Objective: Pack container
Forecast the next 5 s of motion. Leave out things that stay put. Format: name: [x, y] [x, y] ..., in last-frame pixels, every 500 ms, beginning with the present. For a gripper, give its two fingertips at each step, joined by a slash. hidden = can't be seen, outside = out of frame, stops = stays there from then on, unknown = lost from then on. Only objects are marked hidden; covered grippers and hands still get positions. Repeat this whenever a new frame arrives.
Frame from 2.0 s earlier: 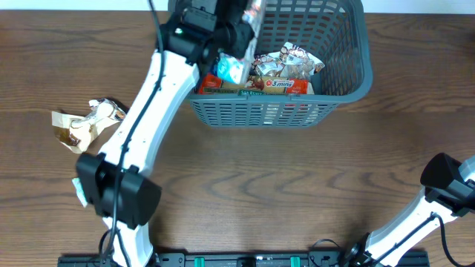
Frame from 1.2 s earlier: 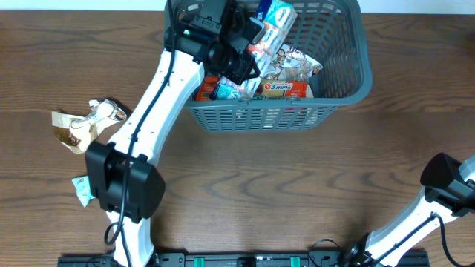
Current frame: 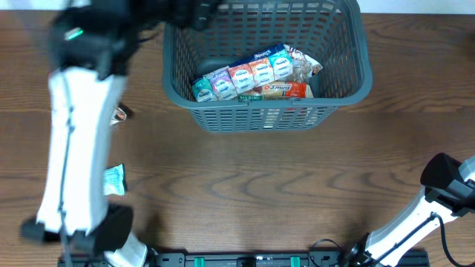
crumpled beige and brown pouch: [88, 125] [88, 125] [88, 125] [88, 125] [88, 125] [88, 125] [89, 125] [106, 103] [135, 67] [164, 31] [190, 25]
robot's left gripper: outside [32, 27]/[91, 25] [38, 88]/[58, 47] [87, 110]/[84, 75] [108, 125]/[103, 98] [93, 131]/[84, 105] [99, 140]/[94, 119] [97, 132]/[97, 132] [96, 119]/[96, 119] outside outside

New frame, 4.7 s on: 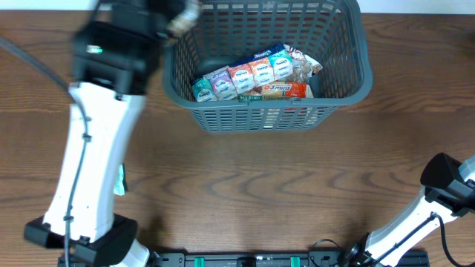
crumpled beige and brown pouch: [175, 16] [200, 31] [225, 45] [240, 53] stops
robot's left gripper: outside [237, 17]/[238, 17] [238, 45]/[238, 45] [212, 38]/[250, 38] [90, 8]/outside [49, 107]/[47, 53] [86, 179]/[68, 147] [97, 185]/[90, 152] [103, 187]/[105, 154] [111, 196]/[113, 164] [108, 193]/[110, 160]

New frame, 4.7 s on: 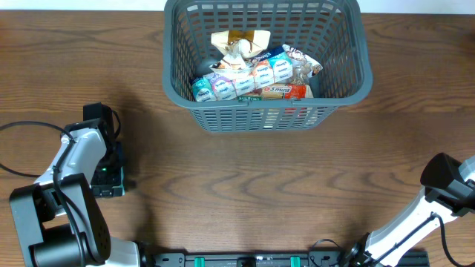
small teal packet: [99, 184] [99, 185] [99, 186] [92, 154] [115, 55] [195, 13] [226, 22] hidden hidden [202, 59] [202, 59]
robot's left gripper: [110, 192]/[111, 160] [106, 197]/[106, 165] [105, 185]/[105, 184] [101, 177]/[101, 175] [89, 35]/[90, 33] outside [233, 30]/[235, 30] [227, 50]/[240, 48] [207, 42]/[246, 37] outside [50, 100]/[113, 83]

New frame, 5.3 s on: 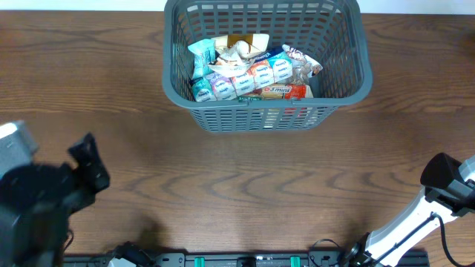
robot's left gripper: [25, 168]/[85, 143] outside/[40, 212] outside/[43, 211] [36, 165]/[100, 158] [85, 154]/[134, 152] [99, 154]/[143, 153] [105, 155]/[147, 153] stops

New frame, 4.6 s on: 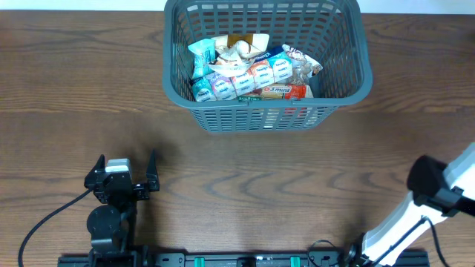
robot's right gripper: outside outside [353, 115]/[398, 116] [345, 141]/[387, 142] [340, 149]/[381, 149] [338, 152]/[378, 151] stops

